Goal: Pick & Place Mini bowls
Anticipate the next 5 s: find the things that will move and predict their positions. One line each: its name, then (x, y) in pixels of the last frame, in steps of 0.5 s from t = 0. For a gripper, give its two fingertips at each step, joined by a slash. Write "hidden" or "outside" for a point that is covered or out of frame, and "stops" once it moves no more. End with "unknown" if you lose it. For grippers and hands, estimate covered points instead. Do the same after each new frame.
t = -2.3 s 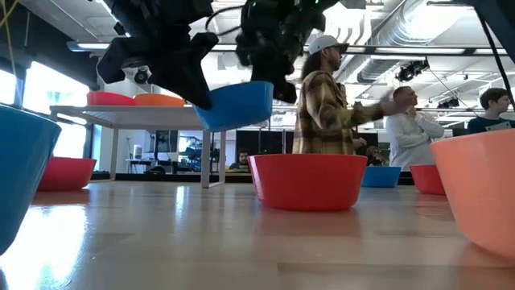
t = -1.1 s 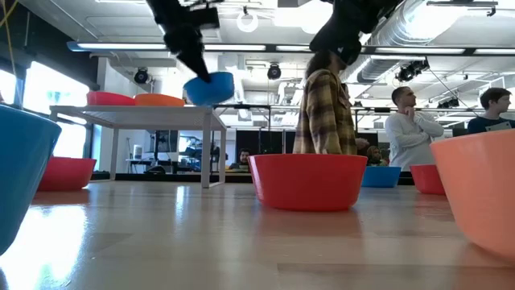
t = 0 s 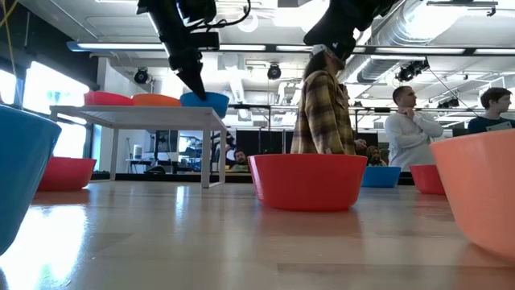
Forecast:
red bowl: (308, 182) (308, 182) (308, 182) (308, 182) (308, 182) (308, 182) (308, 182) (308, 182) (308, 182) (308, 182) (294, 181)
robot's left gripper: (205, 99)/(204, 99) (207, 97)/(207, 98) (211, 94)/(212, 95) (210, 91)/(210, 92) (224, 49)/(224, 48) (227, 33)/(227, 33) (231, 21)/(231, 21) (212, 52)/(212, 52) (208, 66)/(208, 66) (207, 71)/(207, 71) (200, 76)/(200, 76)
robot's right gripper: (304, 40)/(304, 40) (304, 40)/(304, 40) (304, 40)/(304, 40) (304, 40)/(304, 40) (296, 40)/(296, 40) (295, 60)/(295, 60) (301, 71)/(302, 76) (368, 94)/(359, 103) (375, 131)/(367, 131) (380, 161)/(355, 153) (342, 157)/(340, 156)

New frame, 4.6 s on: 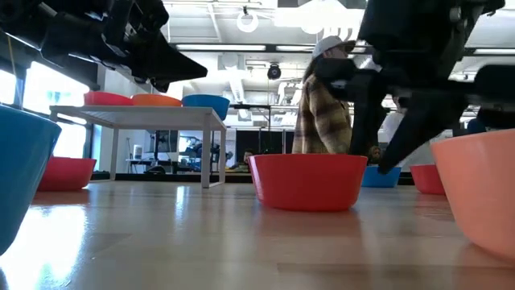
red bowl: (308, 182) (294, 181) (294, 181) (289, 173) (258, 125) (224, 75) (212, 69) (202, 73) (196, 68) (187, 51) (156, 40)
robot's left gripper: (206, 72)/(206, 72) (198, 76)/(198, 76) (189, 90)/(186, 88) (189, 94)/(184, 90) (187, 78)/(178, 74) (190, 63)/(164, 57) (175, 56)/(164, 54) (166, 54)/(165, 54) (174, 72)/(174, 72) (178, 38)/(178, 38) (163, 30)/(163, 30)
robot's right gripper: (377, 175)/(354, 166) (330, 142)/(330, 142) (347, 142)/(332, 138) (342, 191)/(333, 188) (295, 121)/(294, 121) (257, 64)/(256, 64) (250, 59)/(250, 59) (258, 40)/(245, 43) (298, 49)/(297, 49) (322, 54)/(321, 55) (322, 57)/(322, 57)

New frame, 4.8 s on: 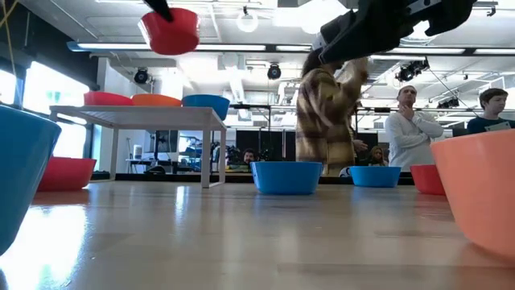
red bowl: (170, 31) (135, 52) (118, 70) (113, 84) (109, 91) (107, 97) stops
robot's left gripper: (172, 22)/(172, 22) (144, 47)/(144, 47) (131, 66)/(131, 66) (127, 82)/(127, 82) (125, 90)/(125, 90) (120, 88)/(122, 88) (127, 73)/(129, 72) (192, 40)/(192, 40) (207, 34)/(207, 34) (202, 42)/(202, 42) (204, 51)/(204, 51)
robot's right gripper: (322, 57)/(322, 57) (322, 57)/(322, 57) (322, 57)/(322, 57) (323, 58)/(323, 58) (323, 58)/(323, 58) (323, 58)/(323, 58) (323, 58)/(323, 58) (314, 69)/(314, 69) (325, 77)/(325, 81) (467, 108)/(458, 117) outside

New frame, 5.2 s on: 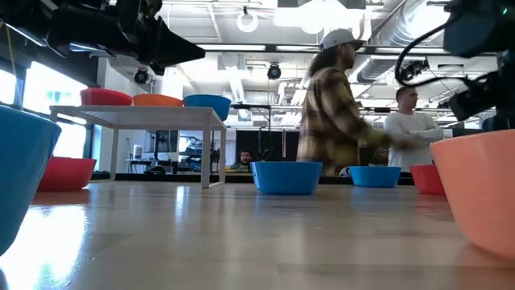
orange bowl: hidden hidden (385, 83) (283, 137) (261, 135) (251, 145) (243, 158) (233, 180) (223, 180) stops
robot's left gripper: (205, 52)/(205, 52) (205, 51)/(205, 51) (205, 50)/(205, 50) (204, 55)/(204, 55) (204, 55)/(204, 55) (204, 56)/(204, 56) (203, 57)/(203, 57) (203, 58)/(203, 58) (202, 57)/(202, 57) (200, 52)/(200, 52) (202, 75)/(201, 74)
robot's right gripper: outside outside (385, 110)/(386, 111) (296, 158)/(296, 158) (281, 154)/(281, 154) (269, 166)/(269, 166) (267, 173)/(267, 173) (258, 167)/(264, 170) (266, 111)/(266, 111) (311, 84)/(311, 84) (324, 85)/(324, 85)

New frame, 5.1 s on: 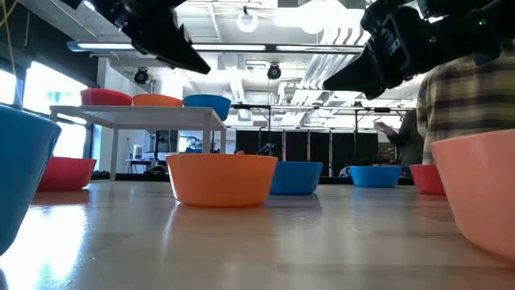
orange bowl: (221, 180) (221, 180) (221, 180) (220, 161) (219, 125) (210, 51) (177, 55) (161, 79) (159, 92) (157, 101) (157, 101)
robot's left gripper: (207, 72)/(205, 70) (199, 113)/(187, 110) (216, 152)/(204, 152) (204, 184)/(201, 186) (218, 107)/(217, 107) (213, 37)/(213, 37) (179, 47)/(179, 47) (172, 75)/(172, 75) (170, 89)/(170, 89) (168, 90)/(169, 89) (171, 82)/(171, 82)
robot's right gripper: (324, 85)/(324, 85) (326, 89)/(326, 89) (328, 93)/(328, 93) stops

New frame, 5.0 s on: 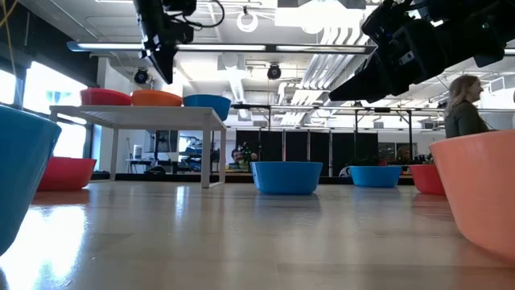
blue bowl: (286, 177) (286, 177) (286, 177) (286, 177) (283, 177) (284, 176) (277, 164) (260, 142) (249, 135) (239, 132) (229, 129)
robot's left gripper: (171, 82)/(171, 82) (199, 61)/(199, 61) (213, 52)/(213, 52) (218, 67)/(218, 67) (224, 71)/(224, 71) (222, 72)/(222, 72) (218, 78)/(218, 78) (222, 77)/(218, 74) (232, 119)/(223, 122) (227, 121)/(222, 124) (214, 129)/(213, 129)
robot's right gripper: (330, 96)/(330, 96) (330, 98)/(330, 98) (331, 118)/(335, 122) (330, 141)/(339, 149) (309, 163)/(315, 167) (301, 169)/(301, 169) (290, 157)/(290, 157) (274, 135)/(274, 135) (268, 127)/(268, 128) (263, 122)/(263, 122) (257, 110)/(259, 113)

